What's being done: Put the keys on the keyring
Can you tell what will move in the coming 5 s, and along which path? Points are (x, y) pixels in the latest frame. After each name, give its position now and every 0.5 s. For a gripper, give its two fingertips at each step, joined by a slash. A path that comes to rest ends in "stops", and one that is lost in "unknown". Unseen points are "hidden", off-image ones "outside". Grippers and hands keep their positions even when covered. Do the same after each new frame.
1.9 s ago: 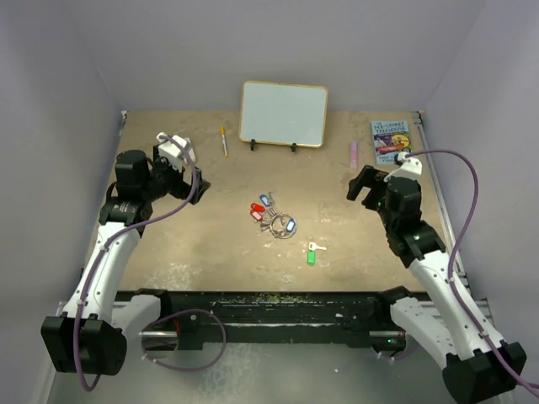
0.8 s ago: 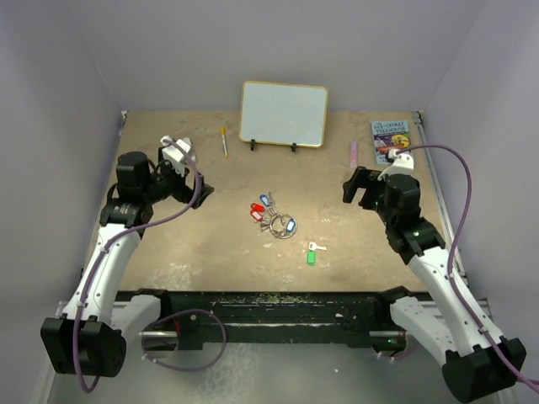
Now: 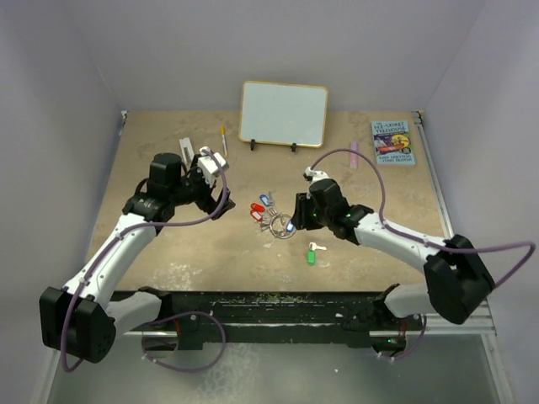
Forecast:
metal keyring with red and blue tagged keys: (274, 217) (274, 217) (274, 217) (274, 217) (274, 217) (274, 218) (265, 225) (256, 232) stops
robot's left gripper: (217, 181)/(235, 203) (212, 180)/(231, 203) (212, 181)/(230, 204) (212, 181)/(230, 204) (212, 181)/(230, 204) (211, 182)/(230, 205) (226, 185)/(237, 214) (237, 190)/(244, 220) (240, 192)/(246, 222) stops
robot's right gripper: (292, 220)/(301, 219) (283, 210)/(288, 209) (282, 214)/(286, 214) (280, 219)/(284, 219) (278, 220)/(278, 220) (280, 221)/(280, 221) (275, 221)/(275, 221) (265, 235)/(265, 235) (260, 228)/(260, 228) (258, 224)/(258, 224) (257, 221)/(257, 221)

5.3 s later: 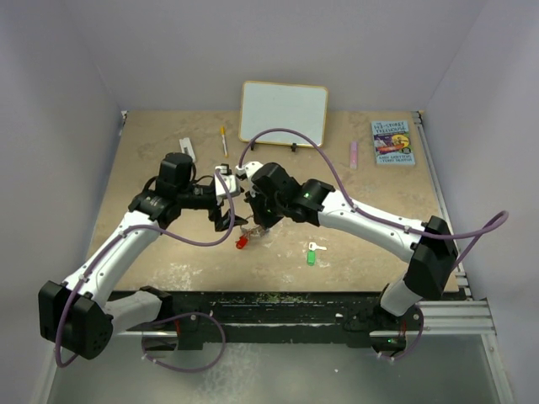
metal keyring with red and blue tagged keys: (252, 231) (252, 230) (251, 229) (250, 230) (249, 233) (248, 236) (247, 237) (248, 242) stops
robot's left gripper: (245, 191)/(248, 221) (246, 192)/(248, 221) (246, 193)/(249, 221) (248, 194)/(250, 222) (248, 202)/(248, 227) (249, 210)/(248, 228) (249, 219)/(247, 230) (250, 221)/(247, 235) (249, 226)/(247, 233) stops
robot's right gripper: (256, 220)/(256, 220) (255, 218)/(255, 218) (253, 218)/(253, 218) (253, 219)/(253, 219) (253, 222)/(253, 222) (251, 225)/(251, 225) (250, 227)/(250, 227) (252, 231)/(252, 231) (250, 232)/(250, 232) stops

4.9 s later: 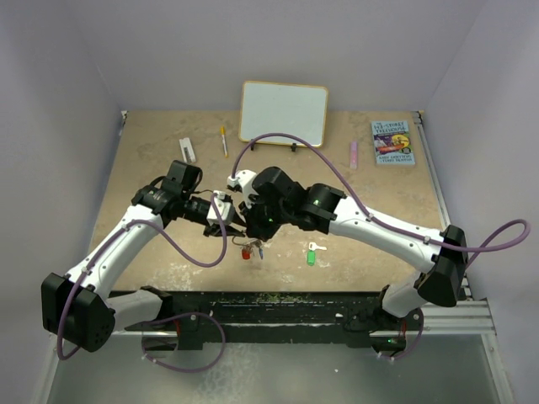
metal keyring with red and blue tagged keys: (248, 243) (247, 244) (246, 245) (247, 244) (247, 242) (247, 238) (247, 236) (247, 235) (247, 231) (250, 230) (251, 237)
robot's left gripper: (248, 227)/(246, 235) (248, 231)/(248, 232) (248, 233)/(247, 233) (248, 231)/(248, 231) (249, 230)/(249, 231) (249, 225)/(249, 225) (247, 219)/(247, 219) (247, 217)/(247, 217) (247, 215)/(247, 215) (252, 211)/(252, 211) (256, 218)/(256, 218)
robot's right gripper: (248, 234)/(248, 234) (248, 234)/(248, 234) (248, 234)/(248, 234) (248, 234)/(249, 233) (254, 220)/(265, 212) (315, 230)/(325, 231) (313, 239)/(320, 240) (312, 241)/(318, 242) (311, 240)/(317, 241) (286, 229)/(291, 229) (289, 231)/(294, 231)

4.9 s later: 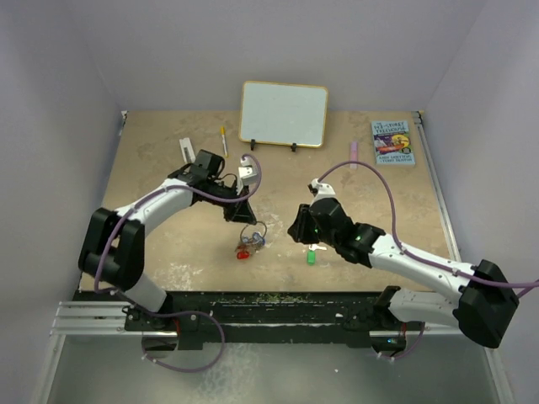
metal keyring with red and blue tagged keys: (252, 239) (245, 227) (242, 228) (242, 228) (242, 228) (242, 228) (242, 226) (245, 224) (249, 227) stops
robot's left gripper: (257, 221)/(257, 221) (246, 201)/(247, 203) (223, 192)/(225, 196) (219, 187)/(221, 191) (219, 190)/(222, 196) (219, 187)/(224, 199) (220, 187)/(224, 199) (225, 188)/(229, 201) (234, 189)/(238, 207) (237, 196)/(243, 217) (243, 193)/(251, 221)
robot's right gripper: (289, 230)/(294, 230) (275, 236)/(281, 235) (258, 223)/(263, 221) (266, 211)/(270, 210) (264, 216)/(268, 213) (260, 218)/(264, 216) (262, 219)/(262, 219) (262, 213)/(262, 213) (256, 217)/(256, 217) (257, 212)/(257, 212) (255, 209)/(255, 209)

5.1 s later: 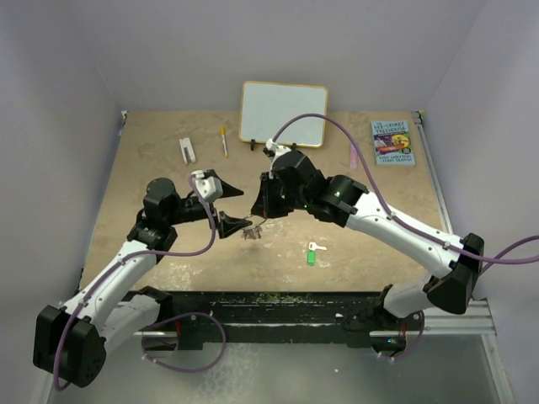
metal keyring with red and blue tagged keys: (253, 226) (244, 231) (243, 231) (243, 230) (243, 230) (242, 230) stops
robot's left gripper: (244, 193)/(252, 220) (247, 202)/(252, 222) (249, 206)/(251, 219) (250, 211)/(251, 217) (250, 215)/(250, 217) (250, 218)/(250, 220) stops
robot's right gripper: (253, 210)/(253, 210) (244, 209)/(244, 209) (243, 209)/(243, 209) (242, 209)/(242, 209) (242, 209)/(242, 209) (241, 210)/(245, 210) (274, 214)/(283, 215) (306, 250)/(310, 251) (312, 240)/(317, 241) (309, 242)/(313, 242) (310, 244)/(313, 244)

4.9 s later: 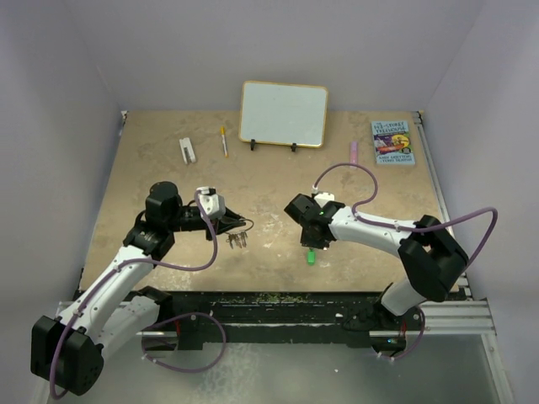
metal keyring with red and blue tagged keys: (239, 233) (239, 233) (239, 232) (239, 232) (237, 230) (235, 221) (233, 219) stops
key with green tag: (314, 253) (315, 254) (315, 255) (314, 254) (307, 238) (282, 223) (251, 215) (239, 212) stops
robot's left gripper: (246, 219)/(246, 221) (246, 218)/(246, 220) (246, 218)/(246, 220) (246, 218)/(246, 220) (244, 217)/(245, 219) (241, 202)/(242, 204) (241, 204)/(241, 206) (238, 205)/(238, 207) (237, 202)/(238, 204) stops
robot's right gripper: (310, 244)/(313, 244) (311, 247)/(312, 248) (314, 248)/(316, 248) (315, 247)/(315, 247) (308, 232)/(308, 232) (287, 215)/(287, 215) (249, 206)/(249, 206) (238, 200)/(238, 200) (237, 204)/(237, 204) (238, 205)/(238, 205) (241, 203)/(241, 203)

